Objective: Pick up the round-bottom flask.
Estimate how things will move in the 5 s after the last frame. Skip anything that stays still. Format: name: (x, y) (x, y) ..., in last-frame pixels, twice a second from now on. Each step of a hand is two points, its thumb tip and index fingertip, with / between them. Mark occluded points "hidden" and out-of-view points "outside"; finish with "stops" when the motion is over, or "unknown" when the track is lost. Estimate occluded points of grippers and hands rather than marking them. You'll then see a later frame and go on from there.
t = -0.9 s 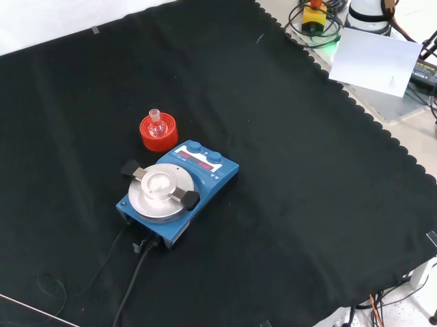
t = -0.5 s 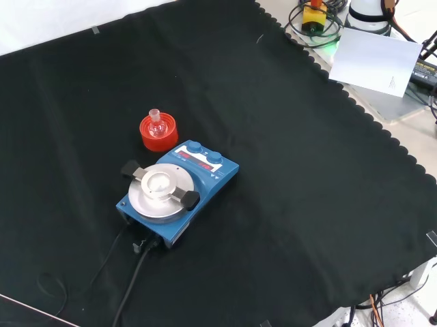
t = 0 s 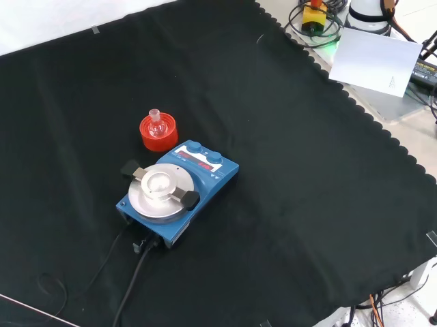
white five-fingered robot hand: outside outside outside outside (168, 57)/(135, 50) (166, 78)/(131, 72) (165, 94)/(130, 88) (166, 100)/(132, 95) (167, 105)/(134, 101) (169, 110)/(137, 106) (169, 112)/(137, 107)

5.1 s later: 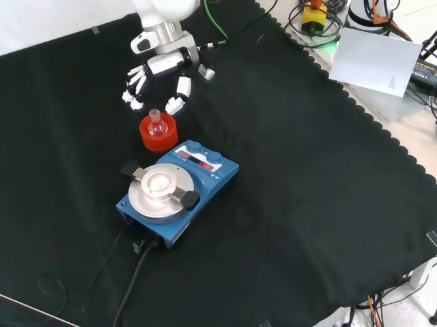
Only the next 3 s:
white five-fingered robot hand: (169, 112)/(137, 107) (169, 113)/(138, 108) (167, 115)/(138, 112) (164, 119)/(138, 115) (164, 121)/(143, 116) (163, 123)/(147, 117) (161, 117)/(145, 111)

